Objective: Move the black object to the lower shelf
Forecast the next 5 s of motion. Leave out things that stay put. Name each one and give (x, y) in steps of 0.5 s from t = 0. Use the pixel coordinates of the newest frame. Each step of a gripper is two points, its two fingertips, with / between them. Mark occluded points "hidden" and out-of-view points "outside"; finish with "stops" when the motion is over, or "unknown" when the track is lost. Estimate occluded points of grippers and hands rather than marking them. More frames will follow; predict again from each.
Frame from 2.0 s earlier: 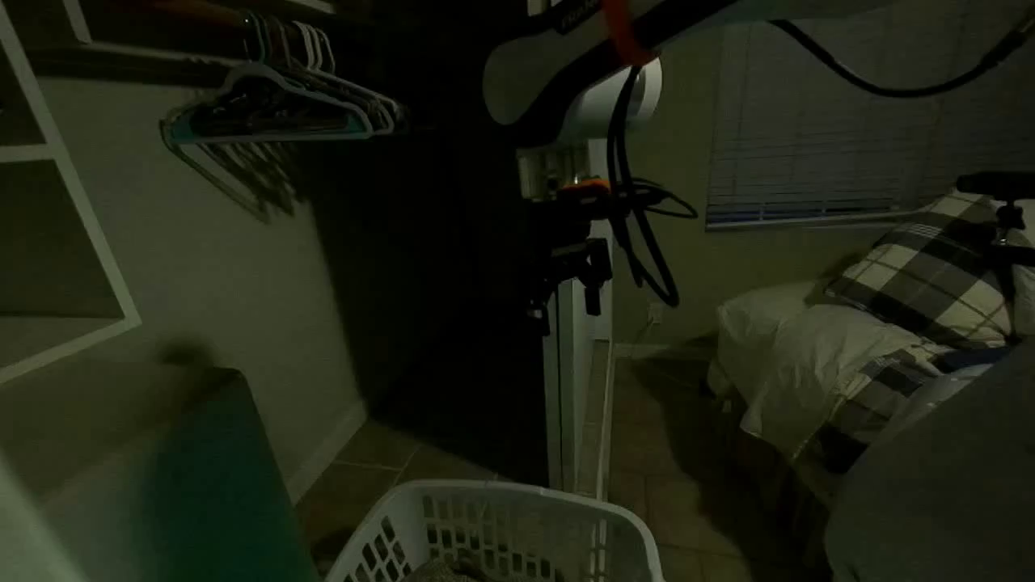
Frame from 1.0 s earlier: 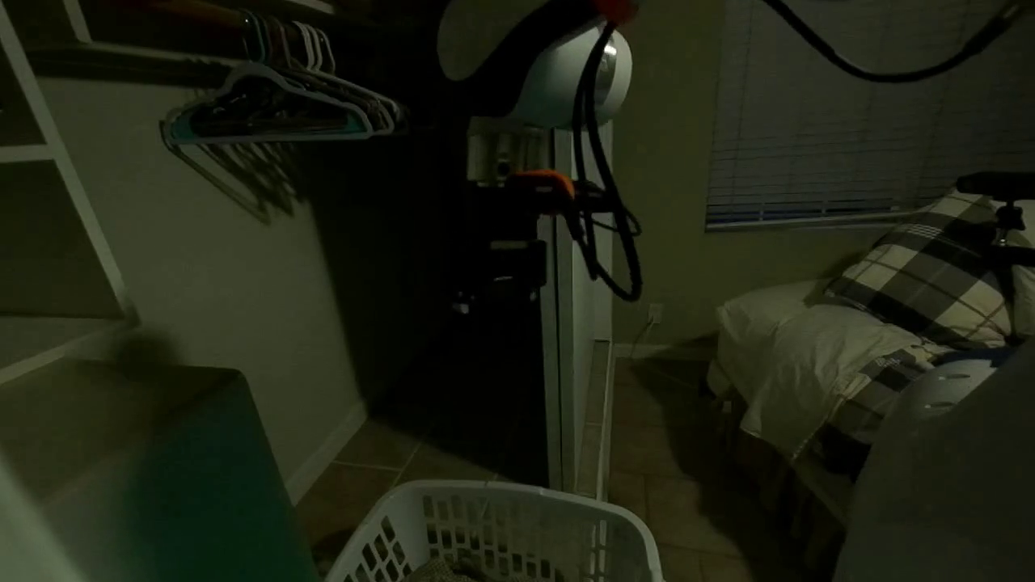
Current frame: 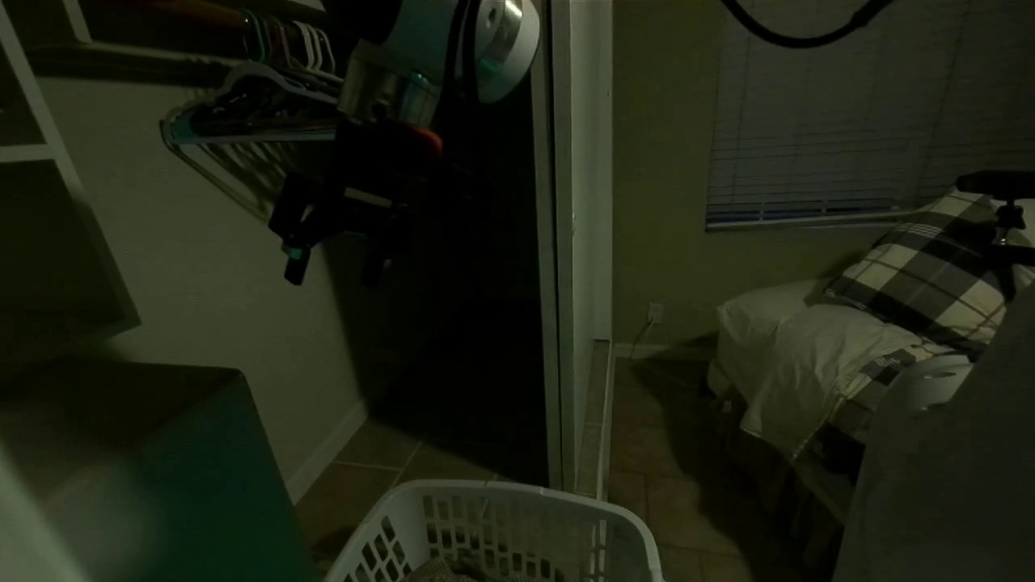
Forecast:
gripper: (367, 284)/(298, 282) (232, 224)/(129, 185) (113, 145)/outside (35, 115)/outside (30, 147)/outside (7, 151)/outside outside outside outside outside outside

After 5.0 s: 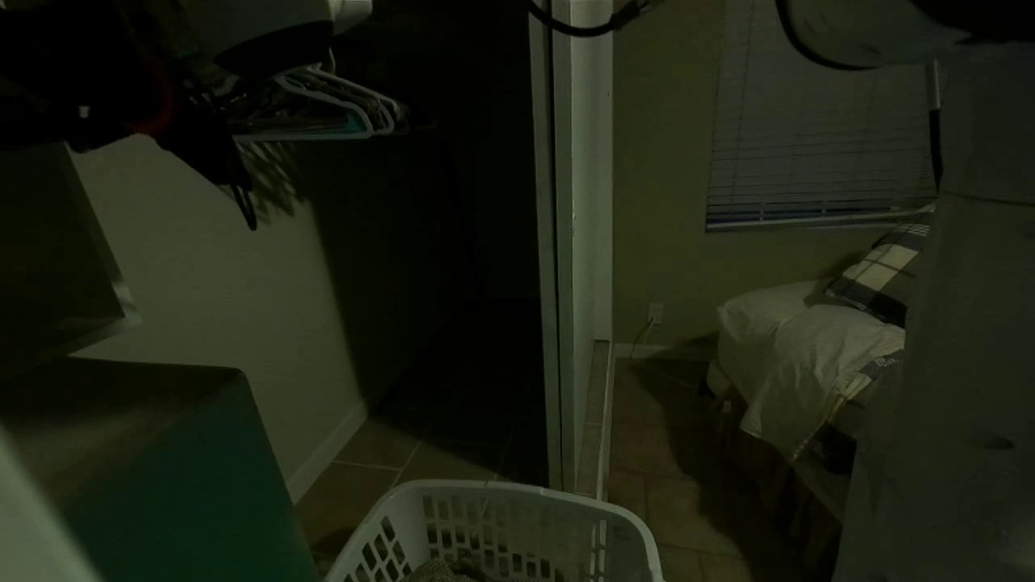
gripper: outside (14, 140)/outside (18, 143)/outside (17, 150)/outside (1, 144)/outside outside outside outside outside outside outside

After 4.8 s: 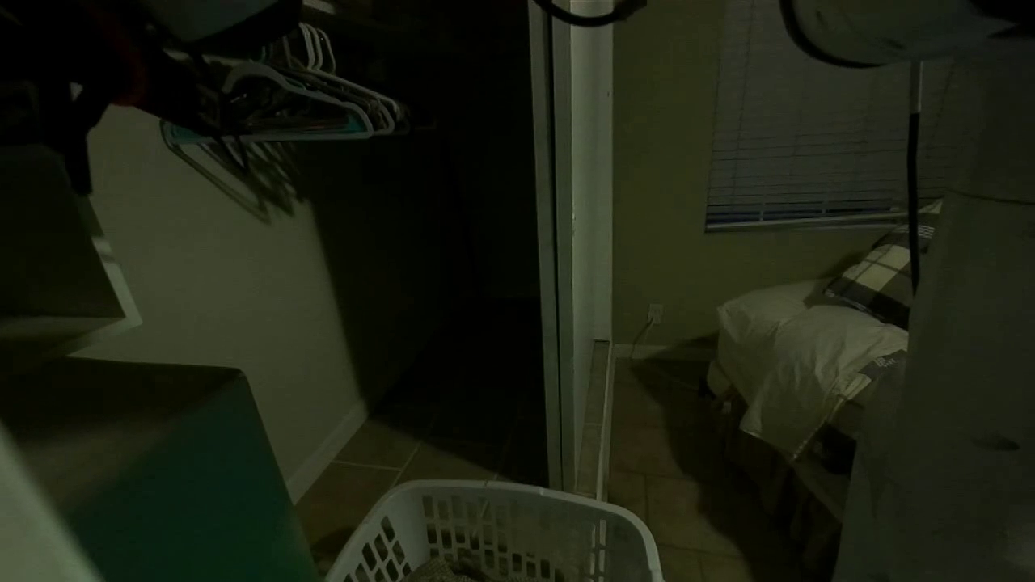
gripper: outside outside (17, 117)/outside (12, 131)/outside (6, 137)/outside outside outside outside outside outside outside

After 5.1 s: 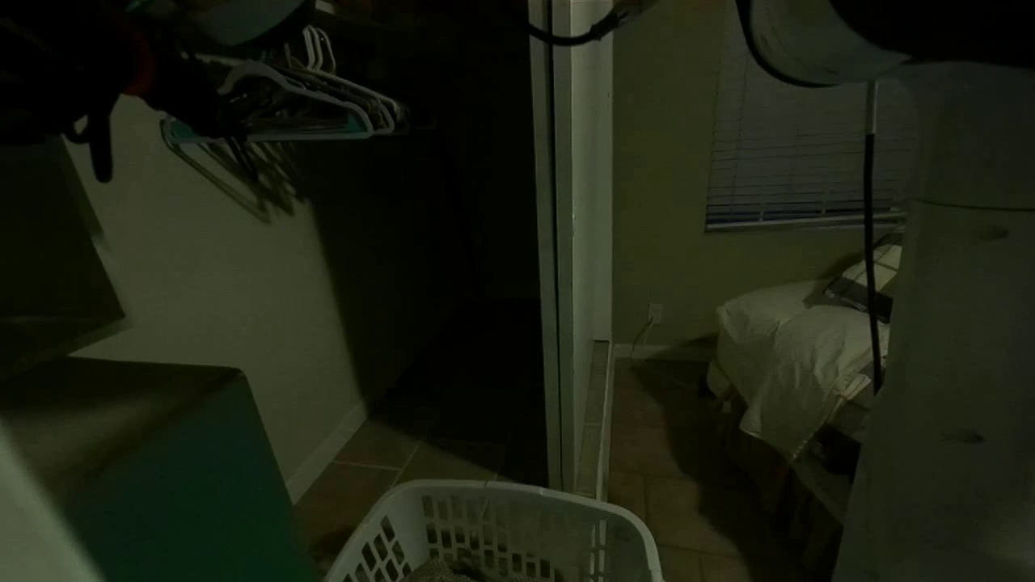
black object: hidden hidden hidden hidden hidden hidden hidden hidden hidden (29, 135) (49, 216)
gripper: outside outside outside outside (26, 128)/outside (7, 137)/outside outside outside outside (58, 130)/(56, 129) (98, 208)/(97, 207)

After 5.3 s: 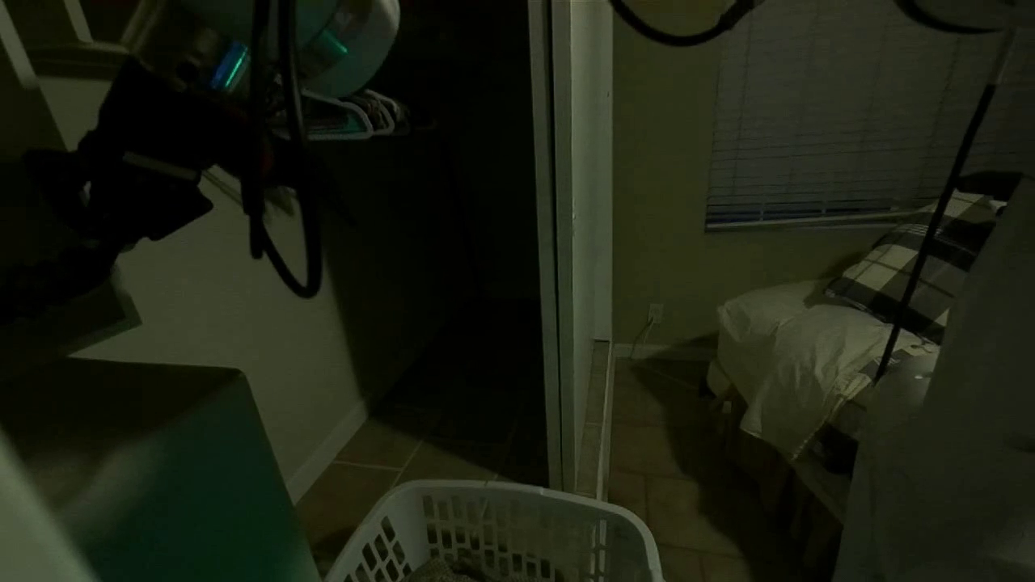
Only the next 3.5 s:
black object: (42, 285) (46, 297) (51, 310) (54, 318) stops
gripper: (90, 269)/(88, 269) (90, 272)/(88, 272) (86, 292)/(84, 292) (91, 309)/(90, 309) (88, 310)/(86, 310) (112, 309)/(62, 313) (147, 274)/(41, 277) (168, 240)/(64, 235)

